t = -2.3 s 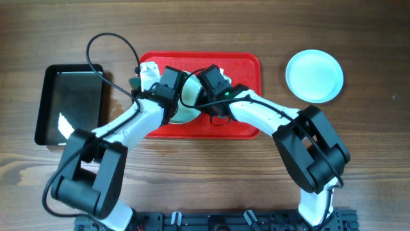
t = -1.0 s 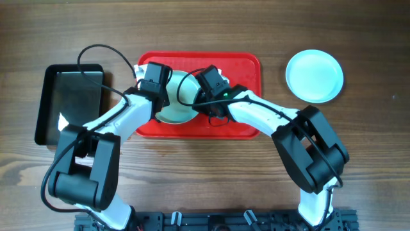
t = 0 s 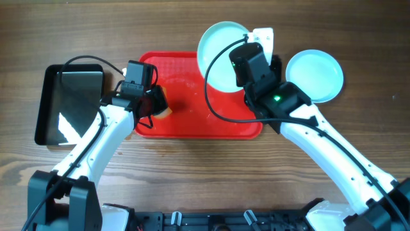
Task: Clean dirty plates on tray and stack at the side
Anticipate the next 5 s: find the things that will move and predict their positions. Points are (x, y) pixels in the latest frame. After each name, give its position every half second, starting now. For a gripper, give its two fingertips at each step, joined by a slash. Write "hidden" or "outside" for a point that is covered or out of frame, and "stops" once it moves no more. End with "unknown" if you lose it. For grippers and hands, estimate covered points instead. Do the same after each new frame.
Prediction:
light green plate: (228, 56) (241, 46) (244, 55) (243, 61) (277, 57) (308, 57) (315, 68) (313, 75) stops
green and orange sponge: (161, 103) (161, 103) (161, 103) (161, 103) (161, 103) (161, 103) (161, 103) (150, 102) (109, 99) (86, 108) (82, 111)
robot's left gripper: (157, 102)/(157, 102) (158, 102)/(158, 102) (158, 103)/(158, 103) (158, 102)/(158, 102) (158, 102)/(158, 102) (159, 102)/(159, 102) (159, 102)/(159, 102) (160, 94)/(160, 94) (110, 88)/(110, 88) (63, 116)/(73, 103) (74, 106)/(95, 81)
robot's right gripper: (259, 55)/(259, 55) (263, 45)/(263, 45) (253, 45)/(253, 45) (258, 51)/(258, 51) (274, 58)/(275, 58) (342, 71)/(342, 71) (342, 82)/(342, 82) (314, 65)/(321, 76) (214, 95)/(237, 100) (195, 110)/(221, 112) (211, 116)/(240, 115)

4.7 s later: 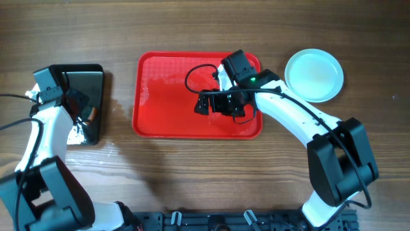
robot's left gripper: (67, 114)/(78, 100) (80, 116)/(101, 91) (81, 117)/(102, 92) (81, 117)/(102, 92) (81, 117)/(102, 92) (81, 117)/(102, 92) (81, 118)/(102, 92) (81, 118)/(102, 92) (80, 118)/(101, 92) (102, 135)/(125, 115) (114, 135)/(139, 127)
robot's right gripper: (196, 110)/(221, 112) (212, 142)/(244, 134) (212, 153)/(246, 142) (213, 140)/(245, 128) (266, 115)/(291, 111) (283, 119)/(309, 115) (293, 118)/(327, 116) stops

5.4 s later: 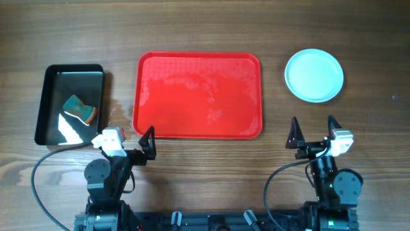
robot's left gripper: (123, 129)/(151, 129) (126, 122)/(157, 129) (125, 121)/(158, 130) (113, 122)/(147, 126) (109, 122)/(143, 125) stops

